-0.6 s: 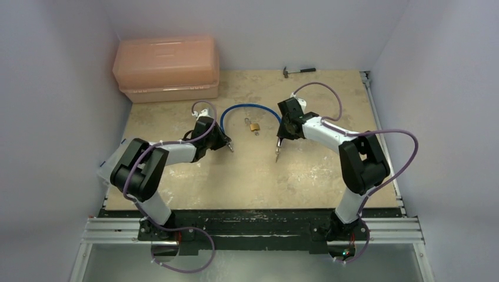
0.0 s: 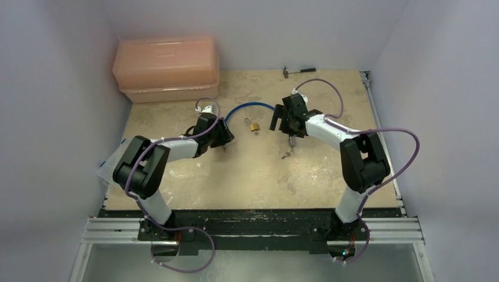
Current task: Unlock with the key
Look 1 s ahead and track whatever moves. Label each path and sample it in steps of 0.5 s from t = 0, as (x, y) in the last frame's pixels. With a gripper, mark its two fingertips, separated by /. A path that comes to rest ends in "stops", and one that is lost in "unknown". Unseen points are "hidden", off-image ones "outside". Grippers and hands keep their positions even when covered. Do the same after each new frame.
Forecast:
small silver keys: (287, 154) (296, 150) (296, 150)
robot's left gripper: (223, 140)/(233, 136) (206, 133)/(227, 128) (186, 121)/(210, 120)
robot's right gripper: (273, 128)/(293, 133) (277, 115)/(298, 120) (293, 109)/(316, 113)

